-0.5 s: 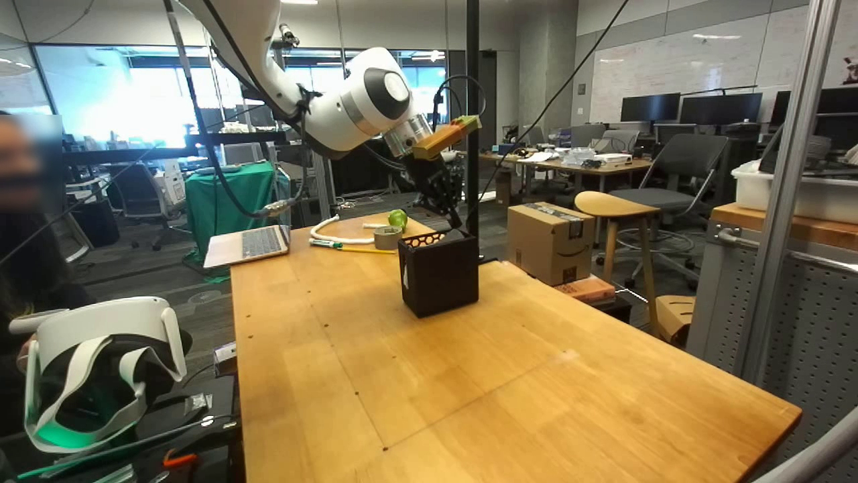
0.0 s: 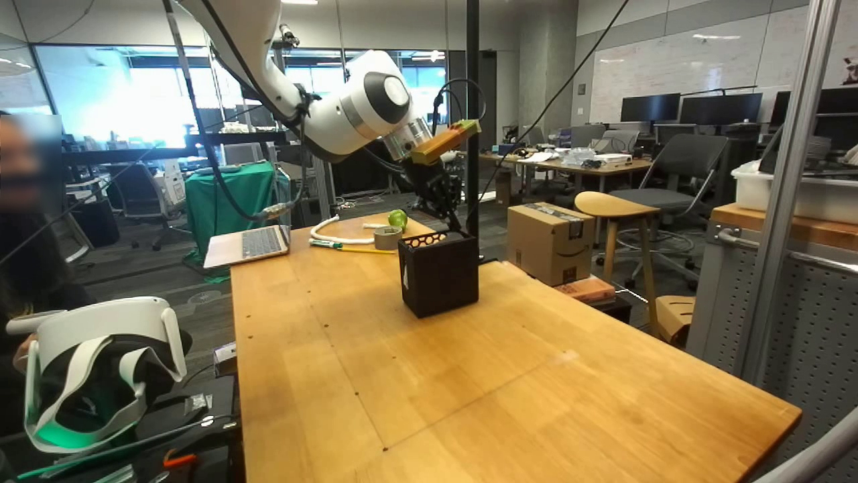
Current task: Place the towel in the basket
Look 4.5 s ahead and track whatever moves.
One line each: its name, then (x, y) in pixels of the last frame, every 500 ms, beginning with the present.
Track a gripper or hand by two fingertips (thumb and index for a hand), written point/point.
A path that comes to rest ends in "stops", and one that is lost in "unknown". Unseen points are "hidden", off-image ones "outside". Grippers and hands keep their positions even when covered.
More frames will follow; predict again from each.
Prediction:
human hand: (35, 335)/(47, 352) (39, 337)/(51, 354) (43, 339)/(55, 357) (54, 349)/(65, 367) (80, 375)/(87, 393) (94, 390)/(99, 406) (80, 376)/(86, 391) (38, 328)/(49, 344) (42, 296)/(51, 311) (44, 271)/(52, 284)
gripper: (458, 229)/(456, 230) (456, 232)/(454, 234) (452, 239)/(450, 240) (450, 249)/(448, 250) (448, 255)/(446, 256) (449, 275)/(447, 276) (453, 274)/(451, 275) (451, 263)/(449, 264) (441, 226)/(440, 227) (440, 208)/(429, 215)

